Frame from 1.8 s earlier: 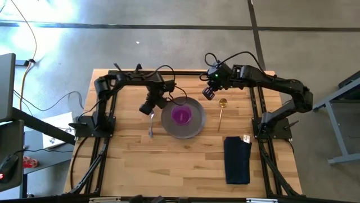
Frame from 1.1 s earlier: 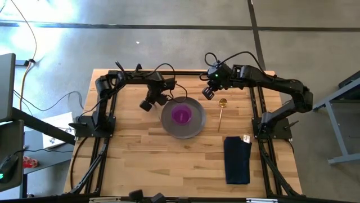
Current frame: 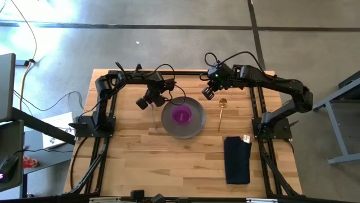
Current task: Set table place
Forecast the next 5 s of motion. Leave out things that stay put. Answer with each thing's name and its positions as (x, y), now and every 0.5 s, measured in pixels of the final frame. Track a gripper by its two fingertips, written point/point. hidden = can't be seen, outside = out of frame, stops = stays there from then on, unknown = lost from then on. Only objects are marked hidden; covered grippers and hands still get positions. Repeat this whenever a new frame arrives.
robot's left gripper: (148, 102)/(148, 102) (149, 101)/(148, 102) (152, 99)/(151, 102) (158, 123)/(158, 123) (159, 126)/(159, 126) (155, 128)/(155, 128) (157, 127)/(157, 127) (156, 127)/(156, 127) (158, 127)/(158, 127) (156, 128)/(156, 128) (152, 135)/(152, 135)

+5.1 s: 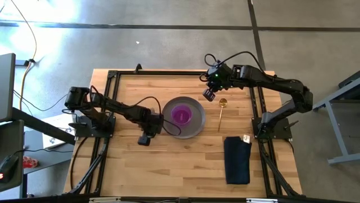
gray plate: (183, 117) (183, 117) (183, 117) (183, 117) (183, 118) (183, 120) (182, 125) stops
robot's left gripper: (152, 135)/(152, 135) (156, 123)/(156, 123) (151, 116)/(151, 116) (157, 101)/(157, 101) (146, 88)/(146, 88) (145, 89)/(145, 89) (145, 89)/(145, 89) (145, 89)/(145, 89) (145, 90)/(145, 90) (148, 88)/(148, 88) (149, 88)/(149, 88)
robot's right gripper: (207, 84)/(207, 84) (207, 84)/(207, 84) (209, 86)/(209, 86) (199, 90)/(199, 90) (185, 89)/(185, 89) (185, 95)/(185, 95) (182, 101)/(182, 101) (191, 93)/(191, 93) (221, 92)/(221, 92) (219, 116)/(219, 116) (217, 117)/(217, 117)

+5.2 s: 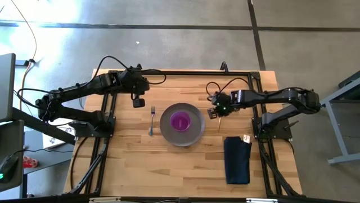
gold spoon: (222, 113) (222, 113) (222, 113) (222, 113) (220, 113) (219, 111) (212, 106) (196, 110) (189, 121) (189, 127) (190, 132)
robot's right gripper: (216, 114)/(216, 114) (216, 118)/(218, 117) (223, 112)/(229, 111) (218, 116)/(223, 116) (216, 121)/(221, 122) (219, 120)/(219, 120) (217, 110)/(217, 110) (200, 115)/(200, 115) (197, 125)/(197, 125) (197, 130)/(197, 130) (198, 135)/(198, 135)

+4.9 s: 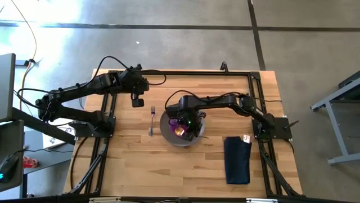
gold spoon: (190, 134) (189, 126) (190, 124) (189, 123) (189, 121) (189, 123) (190, 125) stops
robot's right gripper: (198, 136)/(198, 136) (197, 129)/(197, 129) (197, 127)/(197, 127) (197, 126)/(197, 126) (197, 125)/(197, 125) (197, 126)/(197, 126) (197, 127)/(197, 127) (197, 130)/(198, 130) (197, 131)/(198, 128) (197, 120)/(199, 117) (214, 85)/(215, 83)

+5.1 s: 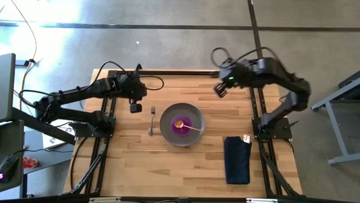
robot's left gripper: (146, 95)/(146, 95) (141, 96)/(141, 96) (142, 102)/(142, 102) (143, 104)/(143, 104) stops
robot's right gripper: (220, 79)/(221, 78) (239, 83)/(239, 83) (226, 99)/(226, 99) (230, 102)/(230, 102) (231, 102)/(231, 102) (226, 102)/(226, 102) (224, 106)/(224, 106) stops

